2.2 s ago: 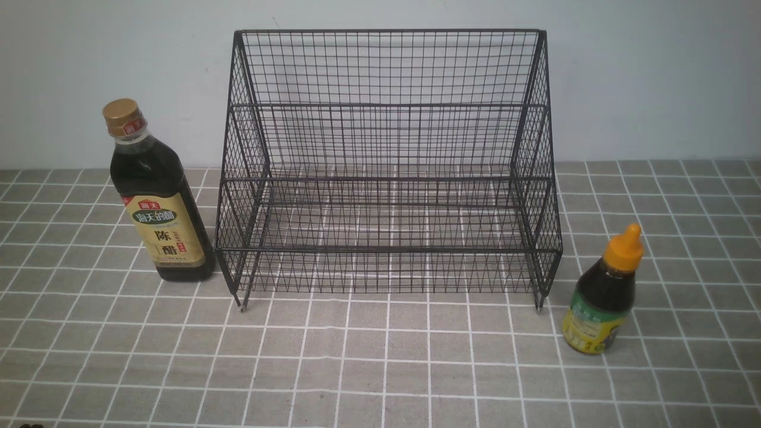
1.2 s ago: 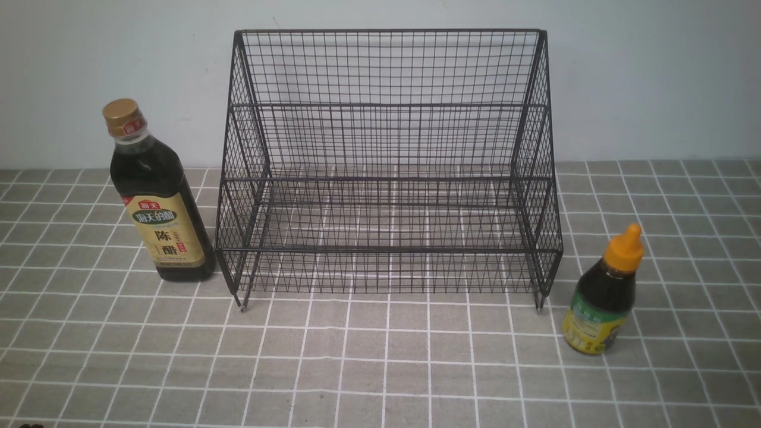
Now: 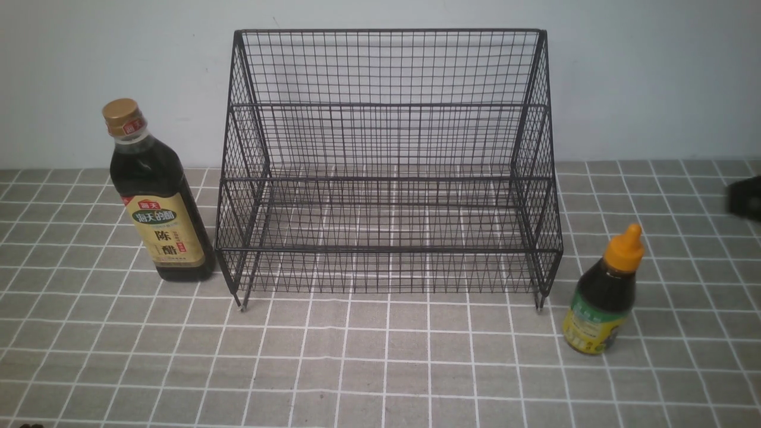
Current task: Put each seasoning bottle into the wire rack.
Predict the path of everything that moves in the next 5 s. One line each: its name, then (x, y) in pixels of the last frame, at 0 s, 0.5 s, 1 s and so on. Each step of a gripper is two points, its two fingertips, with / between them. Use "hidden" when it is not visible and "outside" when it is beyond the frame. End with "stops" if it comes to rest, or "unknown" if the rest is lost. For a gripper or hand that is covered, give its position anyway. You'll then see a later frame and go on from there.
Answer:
small sauce bottle with orange cap: (603, 296) (603, 296) (603, 296) (635, 289) (544, 224) (487, 195) (484, 217) (483, 224) stops
robot's right gripper: (745, 201)/outside (623, 226)/(675, 218) (606, 261)/(644, 256) (641, 246)/(670, 237) (526, 87)/(554, 72) (478, 160)/(500, 147) (479, 201)/(510, 188) (649, 33)/(665, 31) outside outside outside

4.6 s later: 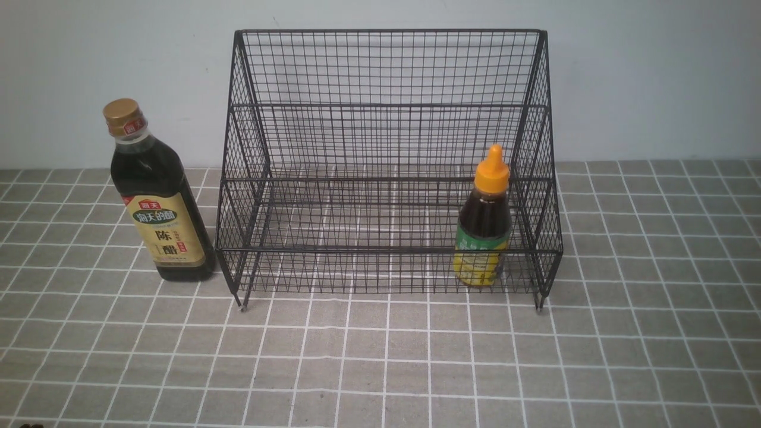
tall vinegar bottle with gold cap: (159, 199) (159, 199) (159, 199) (159, 199) (159, 199) (159, 199) (159, 199) (159, 199) (156, 192) (141, 159) (125, 126)
robot's left gripper: outside outside outside outside outside outside outside outside (46, 65)/(112, 65) (116, 99)/(170, 95) (126, 105)/(157, 104)

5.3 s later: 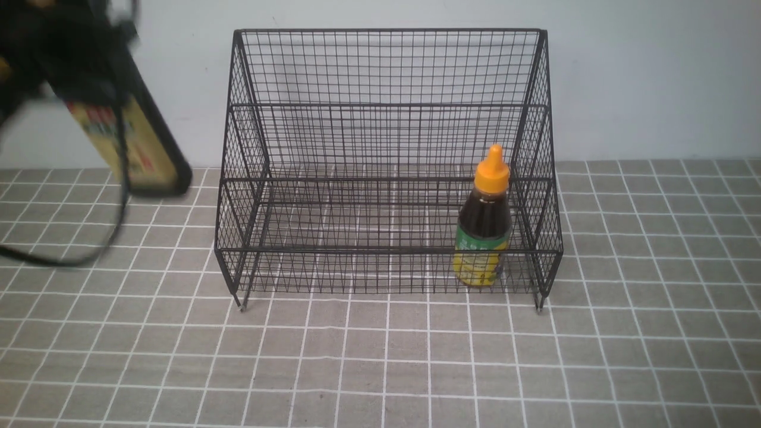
tall vinegar bottle with gold cap: (115, 106) (205, 49) (259, 80) (271, 107) (275, 129) (279, 150) stops
robot's left gripper: outside outside outside (273, 32)/(302, 35) (266, 54)/(313, 60) outside/(289, 5) (120, 51)/(121, 51) (32, 275)/(32, 275) outside outside outside

